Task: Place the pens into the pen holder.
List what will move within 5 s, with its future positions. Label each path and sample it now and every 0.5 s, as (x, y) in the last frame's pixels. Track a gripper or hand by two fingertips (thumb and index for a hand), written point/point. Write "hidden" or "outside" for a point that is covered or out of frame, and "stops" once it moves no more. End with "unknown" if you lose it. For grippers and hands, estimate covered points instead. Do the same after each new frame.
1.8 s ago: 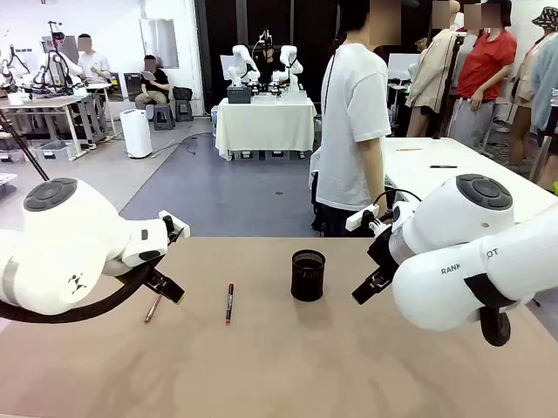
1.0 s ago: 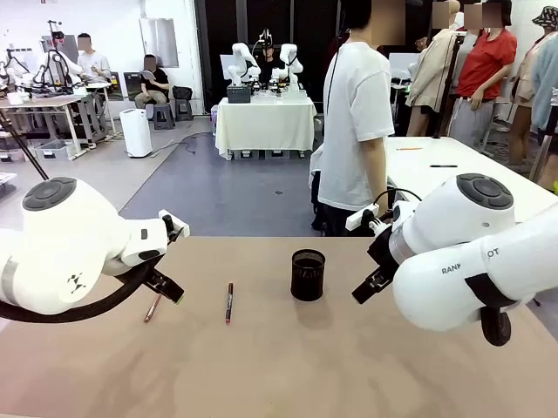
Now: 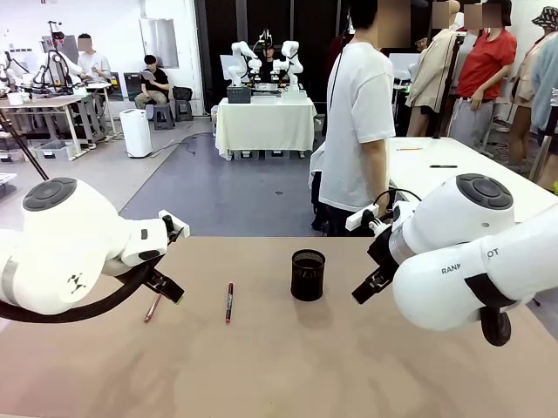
robot's left gripper: (178, 299)/(150, 282) (192, 300)/(168, 279) (193, 270)/(175, 244) (188, 264)/(171, 237) (190, 264)/(173, 237) (200, 283)/(192, 260) (166, 254)/(160, 234) (135, 221)/(132, 202) (123, 198)/(120, 181) (117, 191)/(114, 175) (115, 190)/(112, 174)
robot's right gripper: (384, 278)/(356, 299) (369, 276)/(340, 295) (373, 250)/(350, 265) (390, 234)/(369, 248) (386, 236)/(365, 252) (391, 225)/(373, 238) (410, 209)/(400, 222) (435, 181)/(428, 194) (461, 166)/(455, 178) (488, 161)/(484, 170) (491, 161)/(488, 172)

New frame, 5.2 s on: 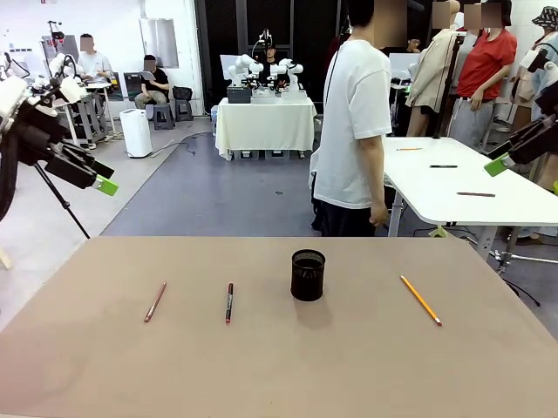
yellow pencil: (409, 149) (409, 149) (409, 149) (407, 149) (408, 137) (407, 136) (410, 139) (417, 145) (420, 152) (410, 145) (405, 149)
black marker with red end: (443, 166) (443, 166) (443, 166) (443, 166) (443, 166) (443, 166) (443, 166) (443, 166) (439, 154) (407, 151) hidden
hand on the left: (386, 223)/(378, 225) (384, 220)/(375, 222) (379, 220)/(370, 223) (374, 220)/(365, 223) (397, 170)/(389, 176) (413, 138)/(411, 149) (416, 139)/(413, 147) (425, 146)/(421, 152) (433, 152)/(432, 159) (421, 143)/(418, 152) (419, 143)/(416, 152)
hand on the right: outside outside (404, 145)/(412, 146) (401, 148)/(407, 148) (404, 136)/(409, 138) (403, 133)/(409, 133) (413, 143)/(418, 145) (439, 164)/(443, 163) (432, 156)/(438, 156) (404, 153)/(402, 161) (400, 153)/(398, 159)
robot's left gripper: (114, 190)/(112, 174) (114, 190)/(112, 174) (114, 190)/(112, 174) (119, 205)/(111, 189) (157, 224)/(133, 212) (150, 243)/(123, 227) (152, 234)/(125, 217) (151, 249)/(120, 235) (169, 271)/(138, 263) (178, 289)/(145, 284) (179, 289)/(146, 284)

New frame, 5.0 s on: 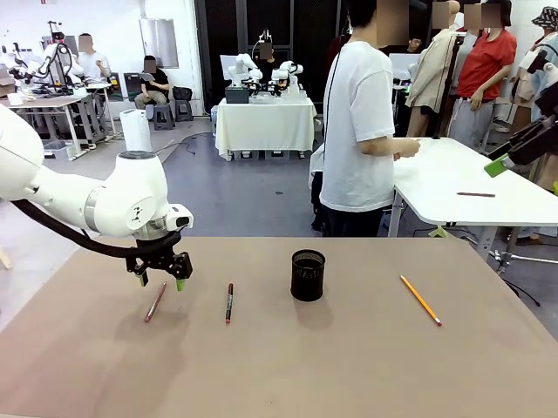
yellow pencil: (405, 149) hidden hidden hidden hidden hidden (386, 136) (382, 146) (379, 162) (384, 178) (369, 183)
black marker with red end: hidden hidden hidden hidden hidden hidden (388, 133) (383, 145) (371, 161) (342, 179) (302, 223)
pinkish-brown pen: (476, 194) (476, 194) (445, 168) (405, 136) (394, 131) (390, 132) (386, 135) (382, 146) (378, 163) (382, 180) (367, 186)
hand on the left: (419, 143)/(416, 152) (466, 173)/(461, 178) (446, 159)/(443, 165) (409, 134)/(410, 142) (400, 130)/(401, 138) (398, 131)/(399, 139) (395, 133)/(396, 142) (389, 144)/(389, 151) (373, 157)/(372, 163) (338, 167)/(338, 175) (299, 204)/(296, 212)
hand on the right: (400, 153)/(398, 159) outside outside outside outside outside (387, 134)/(390, 141) (383, 140)/(386, 148) (382, 159)/(377, 170) (382, 174)/(376, 184) (367, 182)/(362, 190)
robot's left gripper: (179, 289)/(146, 284) (176, 294)/(144, 290) (167, 297)/(151, 294) (159, 296)/(156, 296) (177, 282)/(176, 282) (176, 261)/(175, 261) (169, 267)/(160, 266) (176, 281)/(152, 277) (177, 289)/(147, 283) (177, 291)/(147, 286) (172, 295)/(153, 292)

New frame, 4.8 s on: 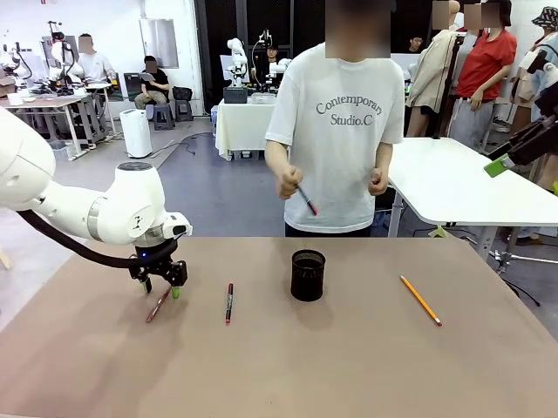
pinkish-brown pen: (160, 302) (160, 302) (157, 304) (171, 286) (186, 246) (163, 231) (143, 214) (132, 204) (131, 203) (131, 203) (138, 200)
yellow pencil: (377, 179) (357, 191) (346, 186) (330, 187) (301, 198) (298, 239) (299, 261) stops
black marker with red end: (304, 197) (299, 263) (301, 265) stops
pinkish-brown pen: (376, 180) (355, 193) (344, 189) (337, 189) (351, 198) (351, 199) (344, 196) (329, 195) (304, 235) (302, 257) (303, 266)
hand on the left: (299, 177)/(296, 186) (300, 244)/(297, 252) (316, 183)/(313, 198) (323, 181)/(323, 187) (291, 182)/(291, 189) (296, 218)/(287, 228) (316, 198)/(311, 209) (318, 188)/(313, 196) (300, 222)/(295, 226) (316, 207)/(315, 210) (330, 189)/(334, 192)
hand on the right: (376, 177)/(371, 185) (353, 189)/(349, 196) (343, 185)/(337, 192) (335, 185)/(328, 194) (350, 193)/(347, 203) (348, 196)/(345, 203) (342, 192)/(338, 199) (344, 193)/(340, 203) (353, 210)/(351, 218) (361, 224)/(366, 230) (366, 231)/(375, 237)
robot's left gripper: (175, 295)/(150, 290) (168, 295)/(159, 293) (166, 296)/(163, 296) (180, 276)/(177, 277) (194, 234)/(193, 235) (176, 215)/(176, 215) (145, 203)/(146, 202) (132, 191)/(133, 190) stops

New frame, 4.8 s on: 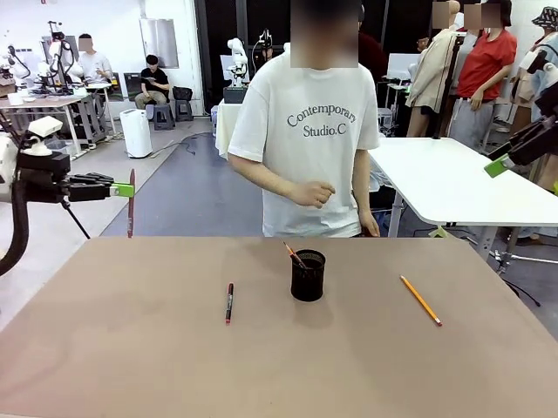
pinkish-brown pen: (131, 203) (148, 196) (164, 189) (187, 184) (231, 183) (259, 188) (276, 196) (293, 205) (309, 215) (316, 235) (312, 276)
robot's left gripper: (132, 192)/(133, 190) (132, 192)/(133, 190) (148, 181)/(149, 180) (191, 169)/(192, 167) (235, 163)/(236, 162) (271, 187)/(272, 185) (292, 192)/(292, 189) (293, 192)/(293, 189) (311, 205)/(311, 203) (320, 219)/(320, 217) (320, 223)/(320, 216)

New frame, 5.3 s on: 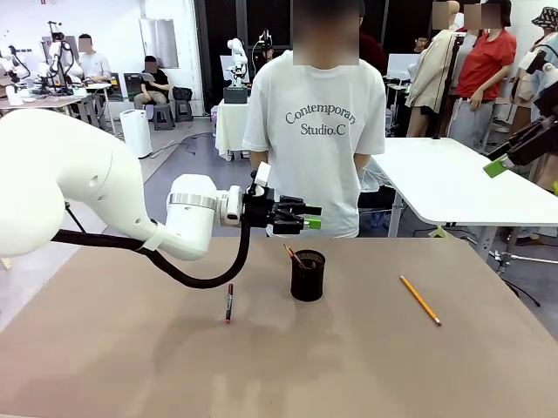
robot's left gripper: (319, 223)/(319, 210) (307, 221)/(307, 201) (279, 220)/(275, 201) (239, 232)/(226, 214) (216, 239)/(196, 226) (218, 239)/(198, 225) (213, 242)/(190, 229) (205, 259)/(166, 252) (231, 271)/(193, 271) (232, 283)/(196, 285) (235, 286)/(199, 287)

